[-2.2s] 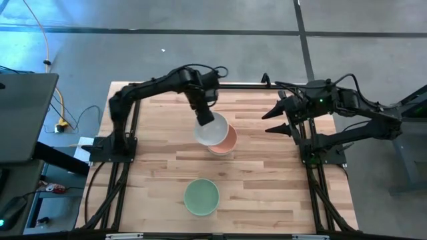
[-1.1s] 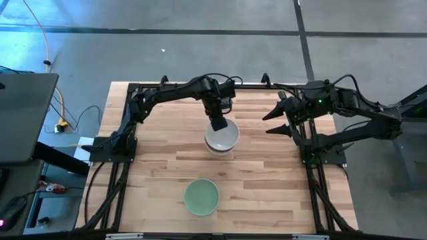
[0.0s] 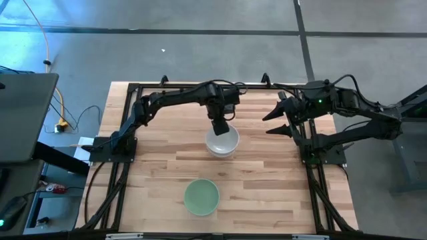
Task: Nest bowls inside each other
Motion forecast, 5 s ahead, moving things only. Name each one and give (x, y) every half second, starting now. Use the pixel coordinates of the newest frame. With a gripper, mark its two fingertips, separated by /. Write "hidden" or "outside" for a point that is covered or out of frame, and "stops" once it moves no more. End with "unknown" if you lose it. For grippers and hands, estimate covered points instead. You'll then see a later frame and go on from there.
green bowl: (202, 197) (202, 197) (202, 197) (202, 197) (202, 197) (202, 197) (201, 195) (200, 194) (202, 188) (208, 166) (214, 142)
robot's left gripper: (218, 121)/(219, 124) (212, 124)/(212, 129) (210, 144)/(208, 150) (203, 164)/(202, 171) (205, 175)/(205, 181) (202, 176)/(202, 182) (201, 177)/(201, 182) (201, 177)/(201, 178) (201, 171)/(201, 171) (203, 148)/(203, 148) (207, 125)/(207, 125)
robot's right gripper: (266, 132)/(263, 121) (269, 135)/(266, 124) (272, 135)/(268, 124) (274, 136)/(270, 125) (275, 135)/(271, 123) (281, 133)/(277, 121) (284, 133)/(280, 120) stops

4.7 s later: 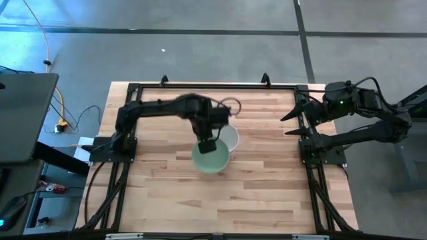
green bowl: (211, 155) (216, 133) (219, 136) (223, 139) (223, 139) (223, 143) stops
robot's left gripper: (206, 138)/(206, 138) (208, 118)/(208, 118) (215, 120)/(215, 120) (216, 126)/(216, 126) (215, 125)/(215, 125) (216, 130)/(216, 130) (220, 124)/(221, 127) (232, 117)/(232, 122) (234, 107)/(233, 114) (216, 118)/(214, 124) (196, 110)/(196, 116)
robot's right gripper: (285, 133)/(281, 121) (285, 133)/(281, 121) (284, 133)/(280, 121) (284, 133)/(280, 121) (285, 133)/(281, 121) (285, 133)/(281, 121) (285, 133)/(281, 121) (287, 129)/(282, 116) (299, 123)/(295, 110) (302, 124)/(300, 112) (297, 127)/(295, 117)

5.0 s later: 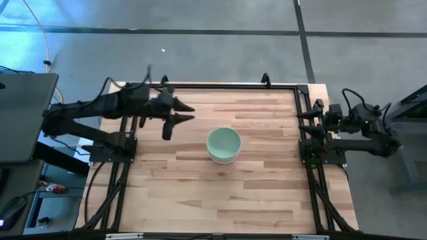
robot's left gripper: (196, 110)/(196, 116) (180, 115)/(180, 121) (176, 120)/(177, 125) (170, 120)/(172, 125) (169, 120)/(171, 125) (172, 133)/(172, 139) (169, 136)/(169, 142) (167, 136)/(166, 142) (170, 137)/(170, 143) (169, 129)/(170, 134) (170, 133)/(170, 138)

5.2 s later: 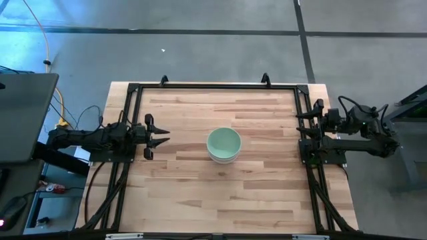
robot's right gripper: (295, 128)/(295, 117) (296, 131)/(295, 120) (283, 136)/(281, 125) (277, 140)/(275, 129) (277, 137)/(274, 127) (272, 145)/(269, 136) (270, 151)/(268, 142) (271, 152)/(268, 142) (269, 150)/(268, 139) stops

